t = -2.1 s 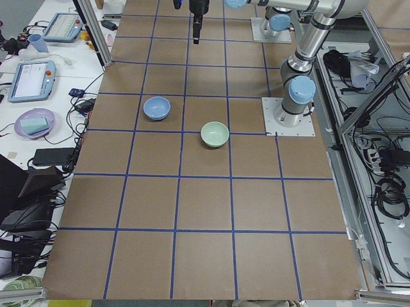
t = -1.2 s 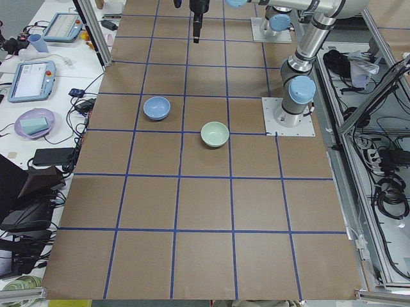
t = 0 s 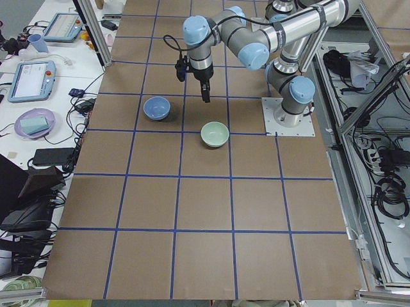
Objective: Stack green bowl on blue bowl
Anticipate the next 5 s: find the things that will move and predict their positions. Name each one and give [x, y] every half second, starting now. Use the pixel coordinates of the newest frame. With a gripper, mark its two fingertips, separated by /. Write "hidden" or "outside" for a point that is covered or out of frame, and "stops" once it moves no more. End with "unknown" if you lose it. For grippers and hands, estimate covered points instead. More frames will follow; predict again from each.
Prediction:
black robot gripper: [208, 102]/[204, 99] [212, 126]/[210, 120] [216, 149]/[215, 142] [215, 156]/[215, 147] stops

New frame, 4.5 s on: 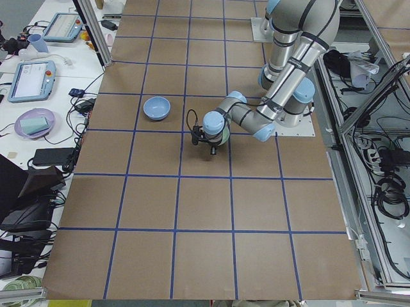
green bowl: [215, 134] [216, 134] [210, 129] [202, 121] [192, 112] [177, 103] [162, 93] [159, 95] [157, 99] [156, 101] [156, 105]
black robot gripper: [213, 154]/[213, 148] [214, 155]/[214, 149] [209, 151]/[209, 144] [199, 143]/[199, 137] [189, 135]/[189, 129] [175, 125]/[175, 119] [161, 114]/[161, 109] [158, 116]/[158, 110] [156, 118]/[156, 113] stops

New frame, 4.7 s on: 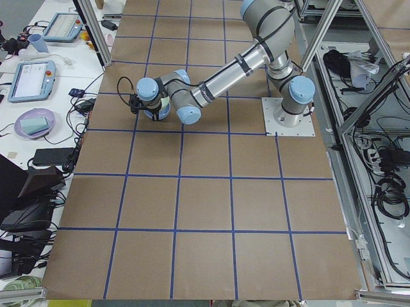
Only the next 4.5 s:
black robot gripper: [155, 120]/[155, 114] [155, 122]/[155, 115] [154, 118]/[154, 111] [157, 95]/[157, 90] [161, 73]/[160, 68] [173, 54]/[173, 50] [188, 42]/[188, 38] [189, 44]/[189, 40] [189, 46]/[189, 41] [188, 47]/[188, 43]

